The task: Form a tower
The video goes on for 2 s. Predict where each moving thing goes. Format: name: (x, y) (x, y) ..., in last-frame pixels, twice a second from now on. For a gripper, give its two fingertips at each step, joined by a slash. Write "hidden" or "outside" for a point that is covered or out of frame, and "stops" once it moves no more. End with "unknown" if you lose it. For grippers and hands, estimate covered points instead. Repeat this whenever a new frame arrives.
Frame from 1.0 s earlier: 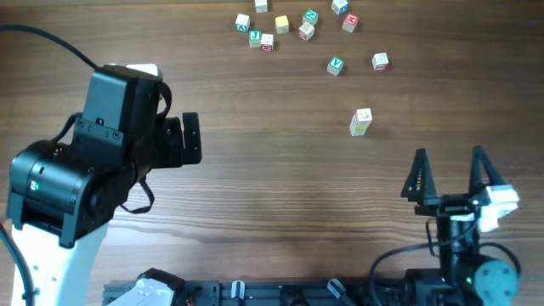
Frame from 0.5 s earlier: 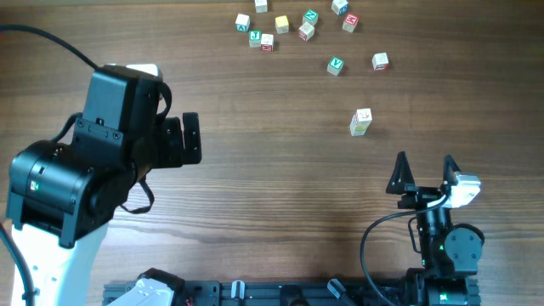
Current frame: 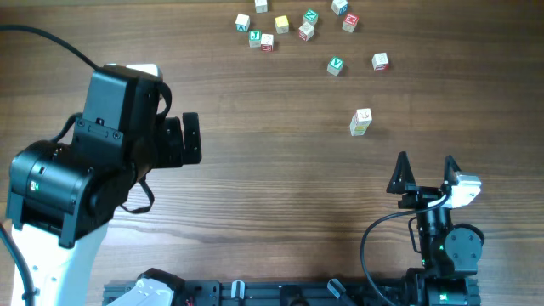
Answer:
robot's left gripper: (127, 128)/(189, 128) (136, 140)/(188, 137) (158, 157)/(205, 165) stops

